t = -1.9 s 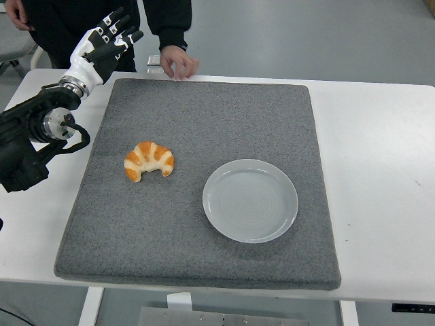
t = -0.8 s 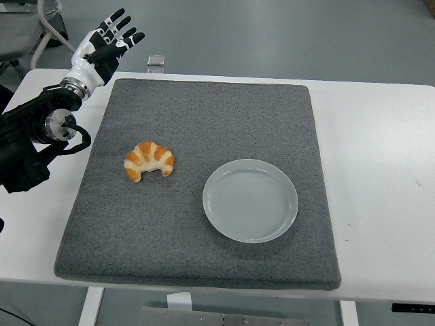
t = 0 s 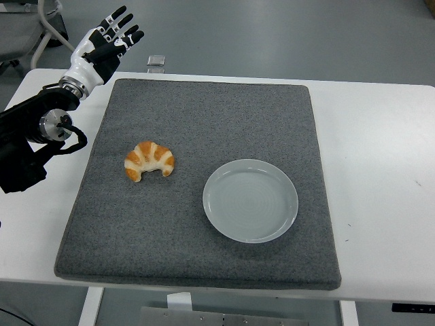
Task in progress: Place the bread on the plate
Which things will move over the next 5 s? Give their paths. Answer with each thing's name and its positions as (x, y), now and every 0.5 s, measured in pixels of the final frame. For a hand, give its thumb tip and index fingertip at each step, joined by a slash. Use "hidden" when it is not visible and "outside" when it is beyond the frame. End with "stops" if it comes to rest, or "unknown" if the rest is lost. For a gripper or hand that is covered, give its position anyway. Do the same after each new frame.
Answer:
croissant: (150, 160) (150, 160) (150, 160) (150, 160) (150, 160) (150, 160) (150, 160) (148, 149) (146, 146) (146, 137) (138, 118)
black and white robot hand: (143, 33)/(125, 7) (143, 10)/(126, 2) (148, 56)/(148, 22) (146, 122)/(163, 67) (143, 158)/(163, 107) (151, 174)/(169, 125) (154, 176)/(171, 127) (156, 162)/(169, 125) (156, 153)/(166, 133) (156, 143)/(166, 124) (148, 124)/(159, 104)

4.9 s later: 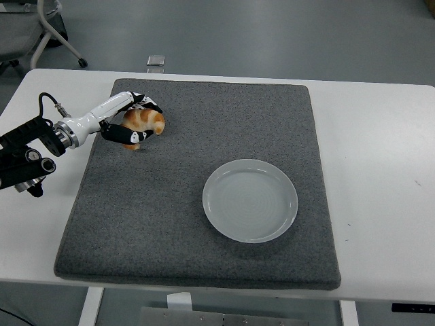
croissant: (142, 126) (110, 67) (154, 32) (242, 63) (258, 120) (255, 173) (249, 181) (251, 176) stops
black and white robot hand: (152, 132)/(162, 112) (122, 74)/(132, 52) (166, 41)/(178, 18) (252, 74)/(268, 53) (267, 131)/(286, 114) (264, 183)/(284, 169) (259, 190)/(277, 176) (260, 186)/(278, 169) (257, 194)/(282, 155) (271, 169)/(289, 118) (273, 116)/(281, 65)

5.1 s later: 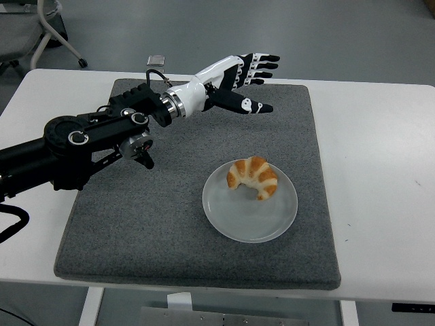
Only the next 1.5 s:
black and white robot hand: (273, 109)/(279, 58) (236, 38)/(228, 0) (187, 14)/(168, 0) (167, 13)/(149, 0)

